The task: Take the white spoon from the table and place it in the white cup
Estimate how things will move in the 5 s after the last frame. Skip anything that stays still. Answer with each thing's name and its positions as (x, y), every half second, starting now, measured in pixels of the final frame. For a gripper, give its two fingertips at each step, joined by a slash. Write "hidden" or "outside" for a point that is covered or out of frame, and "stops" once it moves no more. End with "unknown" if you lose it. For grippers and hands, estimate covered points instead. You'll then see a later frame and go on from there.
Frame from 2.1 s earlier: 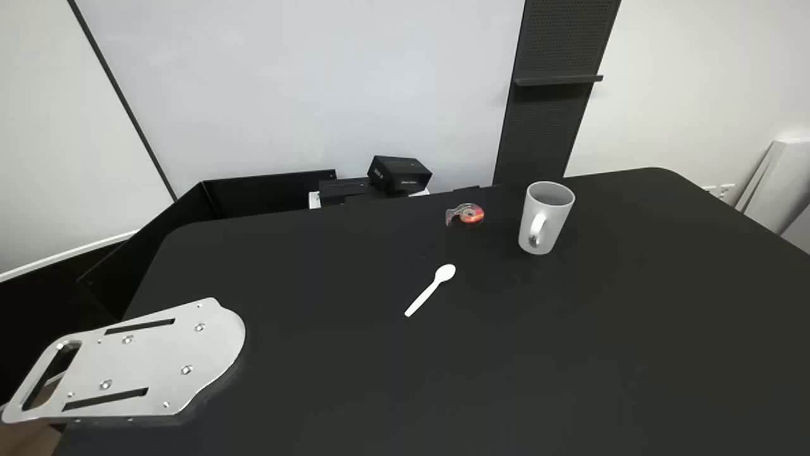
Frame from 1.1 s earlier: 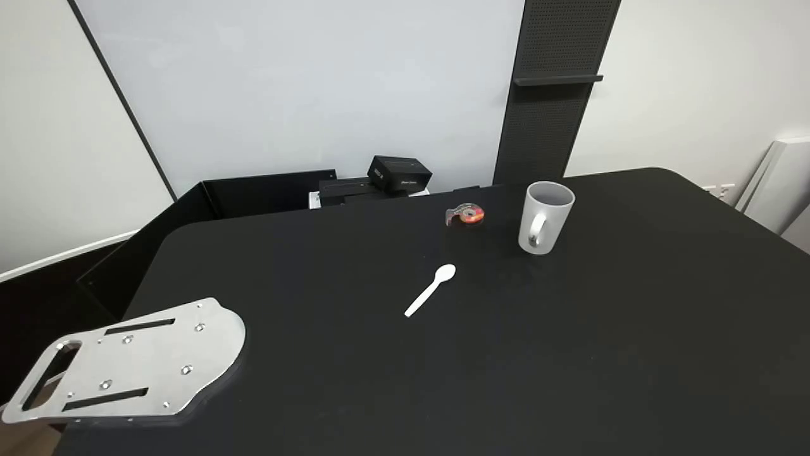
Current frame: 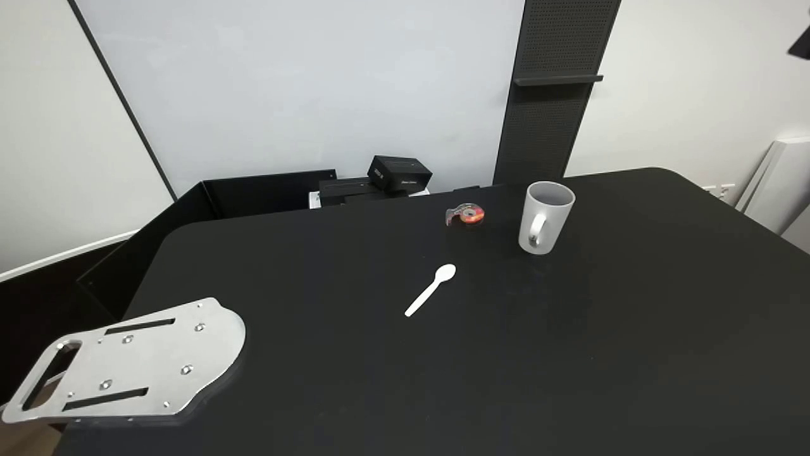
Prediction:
gripper: outside/(802, 57) (758, 126)/(662, 104) (762, 123)/(666, 101) (758, 129)/(662, 106) (662, 140)/(574, 116) (553, 123)/(483, 95) (501, 152)/(444, 129) (491, 189)/(439, 169) (487, 195)/(437, 174) (487, 197)/(436, 176) (483, 240)/(437, 219)

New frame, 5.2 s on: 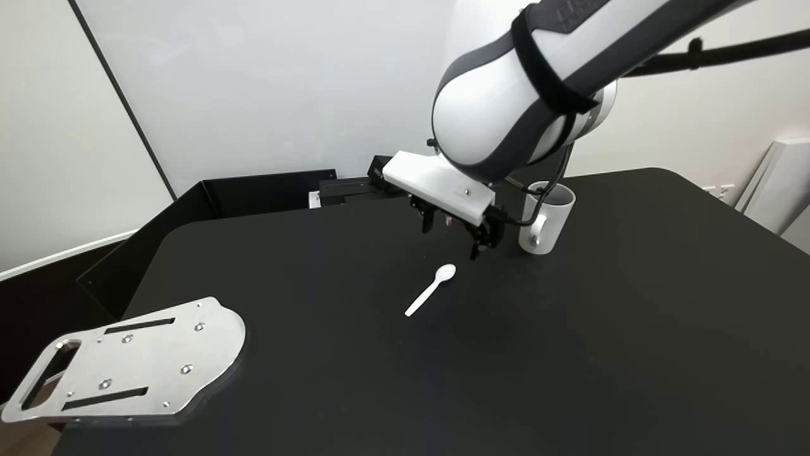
white plastic spoon: (430, 289) (430, 289) (430, 289) (430, 289) (430, 289) (430, 291) (432, 276) (442, 228) (468, 175) (502, 135) (524, 129)
gripper: (474, 255)/(430, 231) (464, 274)/(423, 249) (461, 282)/(421, 260) (457, 287)/(418, 266) (460, 292)/(421, 271) (448, 285)/(425, 274) (446, 272)/(434, 266) (451, 224)/(440, 219) (476, 161)/(464, 157) (515, 124)/(501, 121) (533, 113)/(519, 111)

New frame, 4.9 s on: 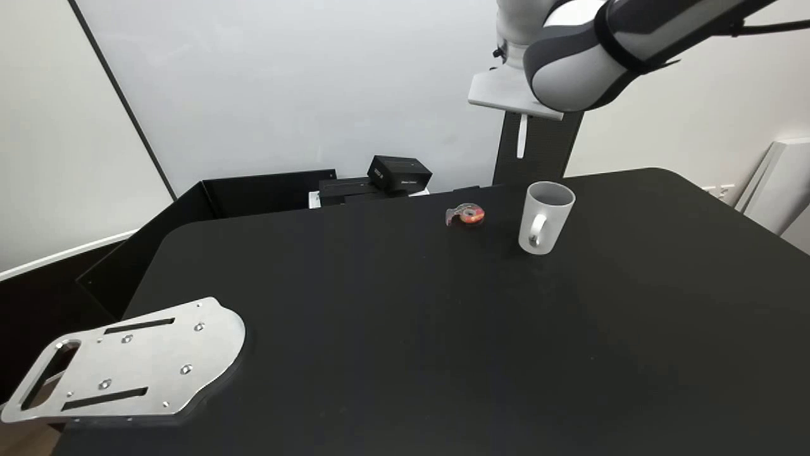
white plastic spoon: (523, 128) (536, 136) (553, 150) (561, 171) (562, 185) (549, 200) (539, 209) stops
gripper: (532, 113)/(518, 111) (544, 118)/(530, 115) (561, 126)/(546, 123) (569, 147)/(554, 144) (572, 160)/(557, 157) (578, 163)/(552, 157) (577, 151)/(529, 138) (565, 173)/(510, 166) (585, 185)/(522, 189) (586, 178)/(529, 183) (563, 165)/(512, 169)

